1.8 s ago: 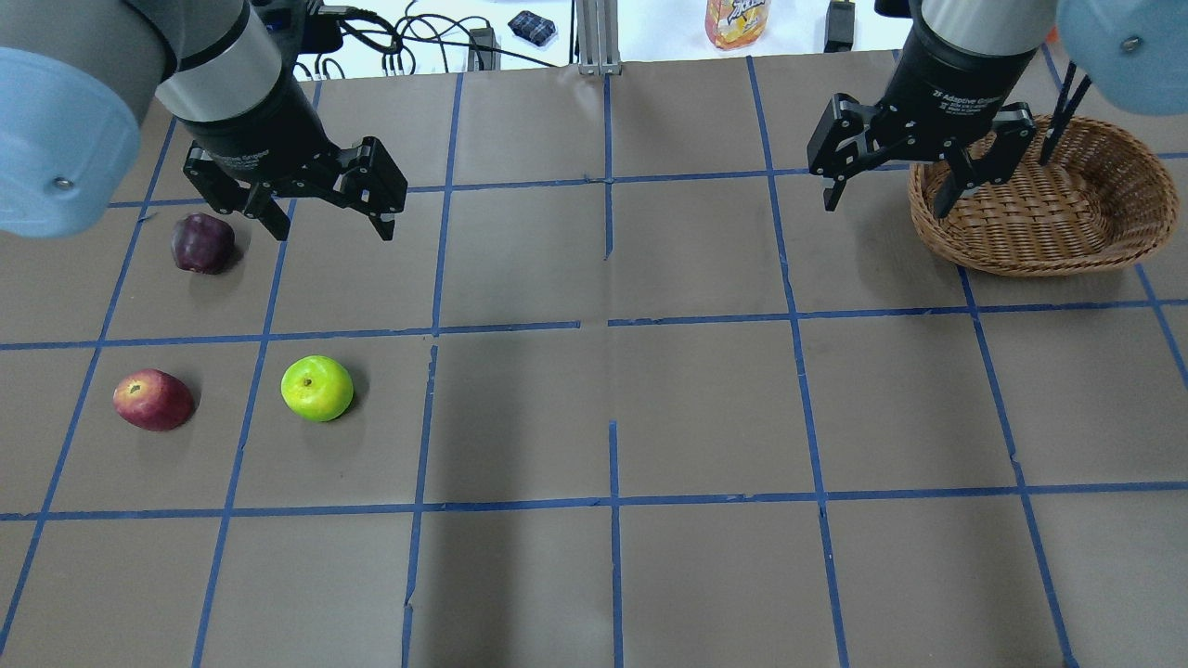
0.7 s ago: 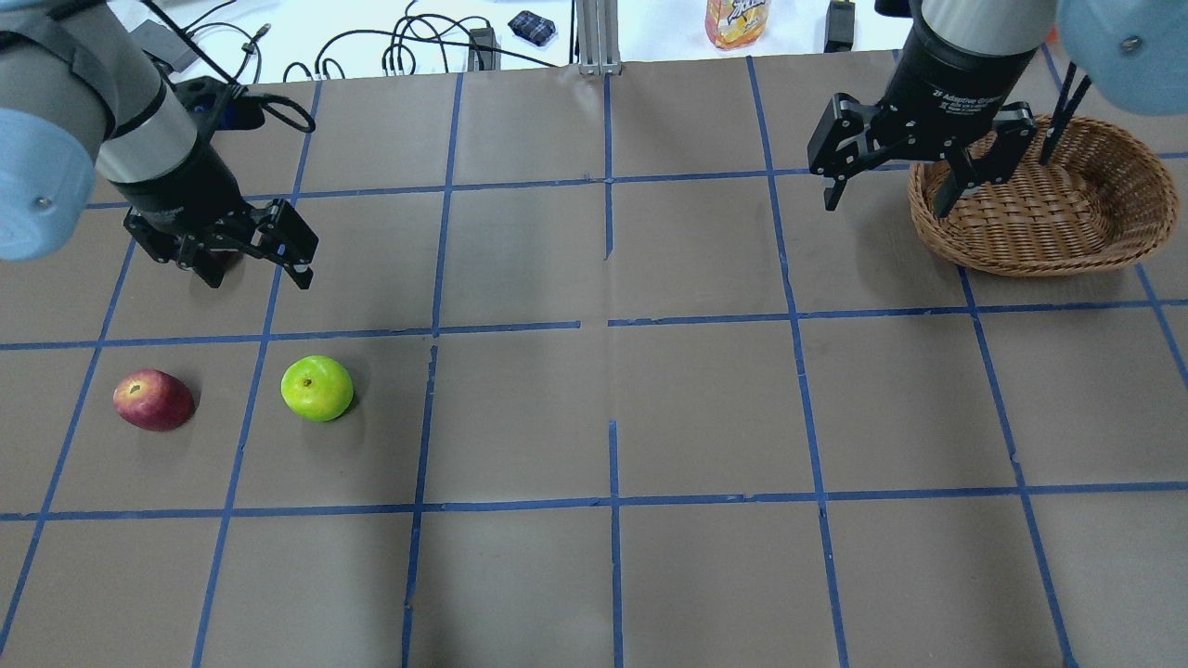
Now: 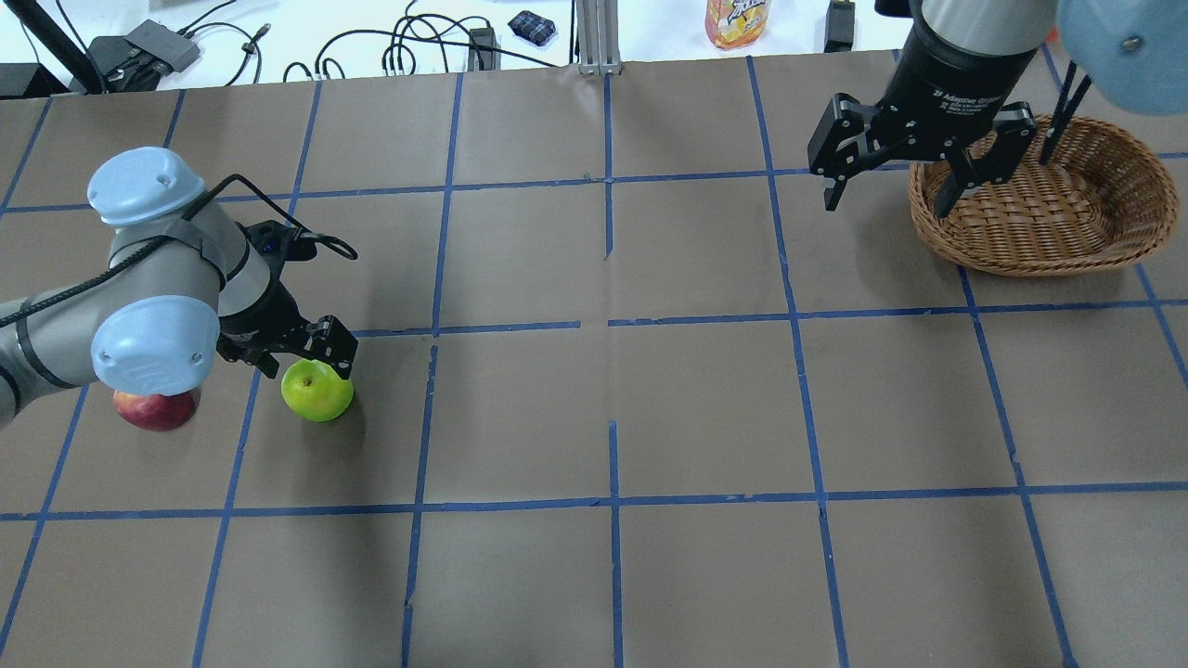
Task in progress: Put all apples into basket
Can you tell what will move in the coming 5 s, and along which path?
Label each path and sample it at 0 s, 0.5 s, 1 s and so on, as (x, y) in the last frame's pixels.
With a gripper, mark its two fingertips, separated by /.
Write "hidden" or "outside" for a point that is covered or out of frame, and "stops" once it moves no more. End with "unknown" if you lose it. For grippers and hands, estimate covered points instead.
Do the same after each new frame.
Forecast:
green apple: (317, 388) (317, 388) (306, 389) (302, 383) (336, 349) (441, 322) (559, 303) (605, 316) stops
robot's left gripper: (279, 372)/(346, 372) (290, 381)/(354, 383) (279, 387)/(344, 391) (264, 391)/(325, 394) (295, 361)/(355, 353) (409, 310)/(470, 294) (531, 309)/(592, 296) (578, 327)/(636, 316) (567, 299)/(632, 285) (429, 239)/(502, 229) (203, 276)/(275, 281)
robot's right gripper: (832, 205)/(932, 211) (832, 205)/(932, 212) (832, 206)/(932, 212) (832, 208)/(932, 215) (832, 212)/(932, 218) (832, 216)/(932, 223) (831, 217)/(931, 224) (831, 217)/(931, 224) (826, 238)/(925, 244) (803, 218)/(894, 225) (707, 231)/(788, 235)

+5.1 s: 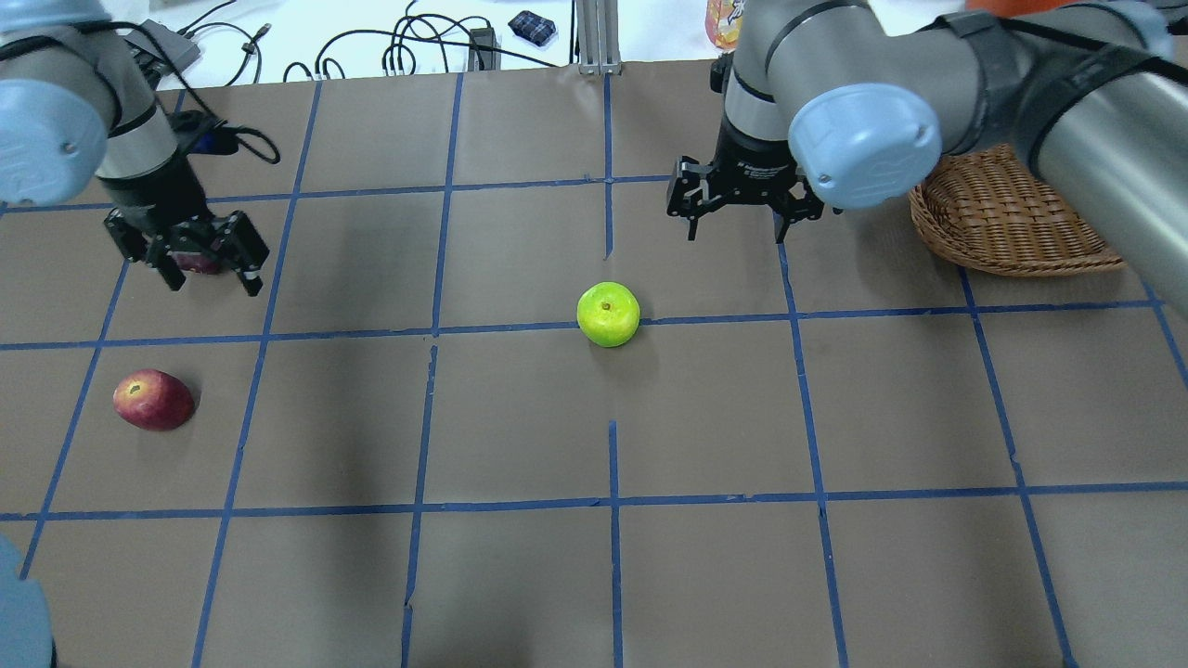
green apple: (609, 314) (609, 314) (609, 314) (609, 314) (609, 314) (624, 297) (693, 222) (831, 190) (984, 169) (1094, 158) (1096, 173)
red apple: (154, 399) (154, 399) (154, 399) (159, 393) (184, 363) (231, 338) (354, 328) (449, 324) (538, 321) (602, 319) (604, 319)
robot's left gripper: (185, 286)/(256, 291) (126, 350)/(187, 362) (115, 387)/(175, 400) (129, 417)/(184, 428) (136, 388)/(182, 397) (206, 358)/(256, 363) (328, 349)/(380, 346) (482, 339)/(534, 333) (557, 327)/(607, 326) (580, 345)/(629, 346) (570, 335)/(635, 336)
robot's right gripper: (696, 234)/(775, 238) (614, 258)/(687, 265) (587, 286)/(656, 293) (580, 297)/(646, 304) (575, 306)/(639, 314) (581, 305)/(640, 312) (643, 226)/(706, 236) (855, 132)/(923, 140) (1032, 132)/(1102, 128) (1062, 164)/(1128, 157) (1064, 183)/(1137, 177)

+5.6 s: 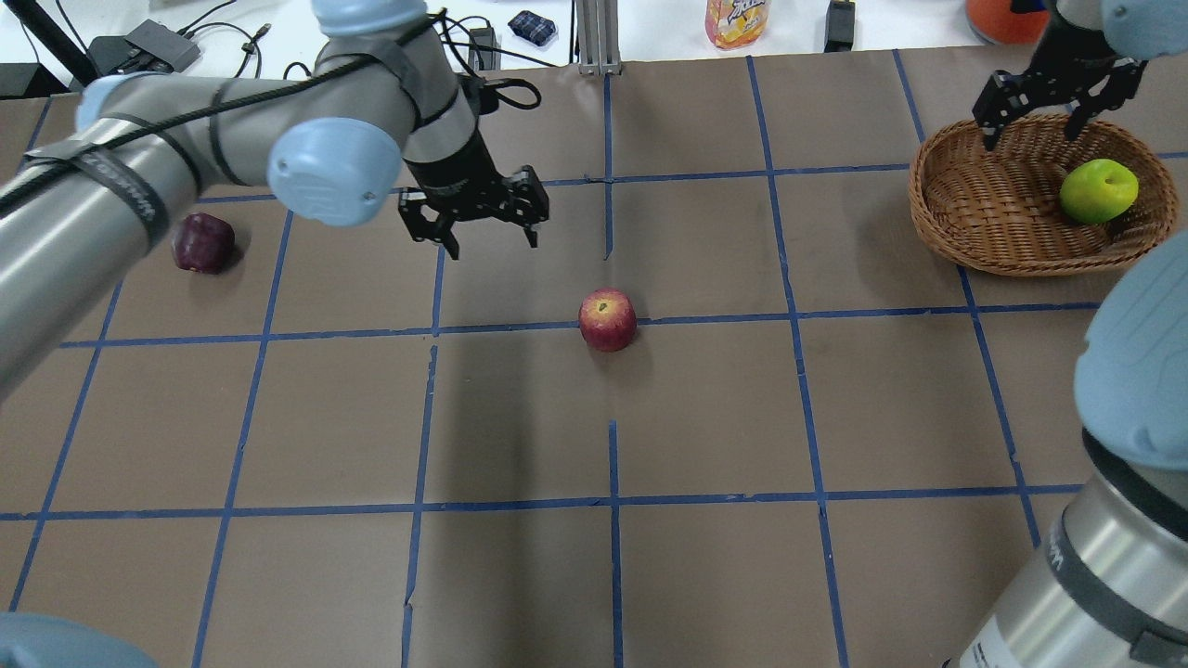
red apple: (607, 319) (607, 319) (607, 319) (607, 319) (607, 319) (608, 318) (649, 252) (795, 157) (961, 136) (1034, 160) (1031, 177)
dark purple apple: (204, 243) (204, 243) (204, 243) (204, 243) (204, 243) (204, 243) (213, 238) (296, 229) (463, 257) (578, 311) (598, 328)
robot's left gripper: (462, 255)/(533, 244) (287, 196)/(355, 191) (180, 190)/(244, 199) (162, 214)/(222, 224) (171, 228)/(229, 238) (179, 235)/(235, 245) (183, 231)/(232, 241) (259, 222)/(312, 226) (439, 248)/(497, 241) (551, 315)/(606, 305) (568, 329)/(631, 314)
robot's right gripper: (990, 147)/(1065, 138) (764, 167)/(838, 171) (618, 242)/(684, 262) (585, 279)/(646, 300) (581, 307)/(641, 326) (583, 322)/(639, 341) (602, 266)/(652, 287) (751, 147)/(808, 167) (942, 135)/(1007, 142) (1009, 163)/(1072, 165) (1001, 183)/(1061, 185)

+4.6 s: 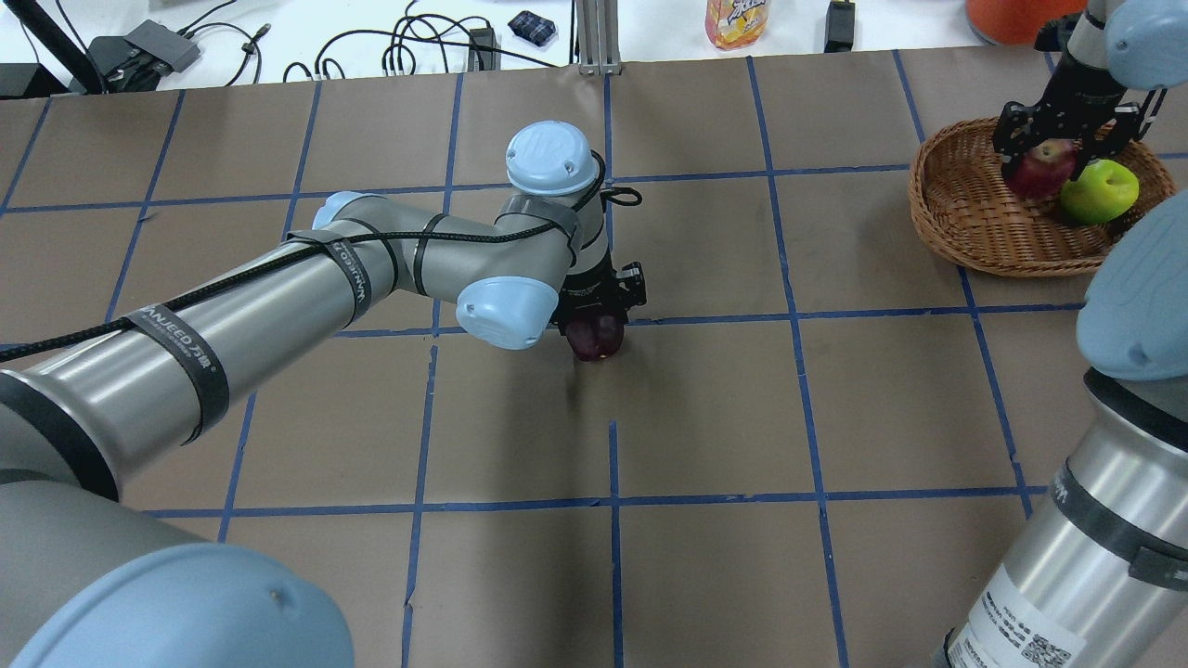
dark purple apple: (596, 328) (599, 328) (600, 328) (600, 328) (600, 328) (600, 328) (600, 328) (599, 329) (595, 332) (602, 317) (653, 261)
robot's left gripper: (564, 327)/(618, 316) (568, 320)/(632, 304) (515, 287)/(589, 267) (375, 285)/(465, 270) (308, 253)/(402, 249) (288, 261)/(384, 262) stops
robot's right gripper: (1010, 172)/(1071, 174) (997, 183)/(1065, 186) (980, 167)/(1054, 169) (839, 157)/(916, 156) (657, 204)/(732, 204) (581, 271)/(652, 265) (559, 305)/(627, 299) (562, 327)/(629, 321) (562, 330)/(626, 324) (566, 320)/(620, 315) (621, 256)/(678, 253)

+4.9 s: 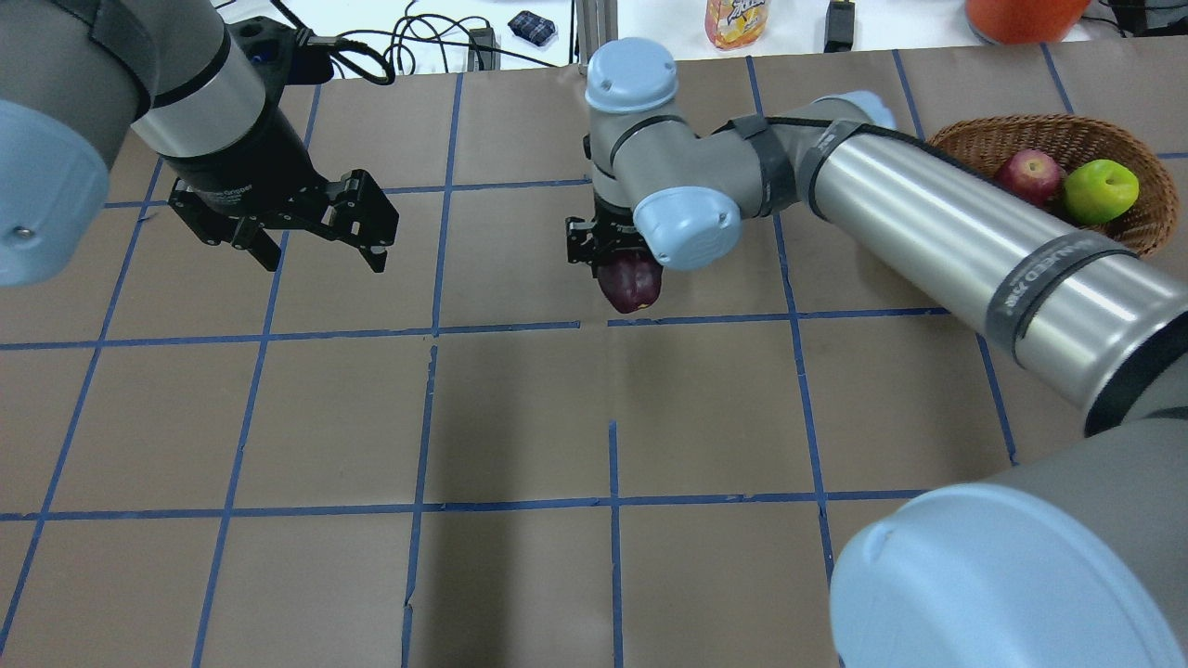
dark purple apple: (629, 278) (773, 223) (916, 188) (998, 177) (985, 177) (971, 173) (971, 173) (971, 173) hidden hidden hidden
robot's right gripper: (601, 272)/(658, 269) (767, 174)/(828, 171) (904, 155)/(965, 150) (960, 177)/(1018, 173) (960, 178)/(1028, 174) (958, 146)/(1036, 144) (879, 135)/(969, 136) (812, 180)/(911, 182) (817, 242)/(919, 242) (825, 246)/(928, 248) (856, 233)/(960, 239)

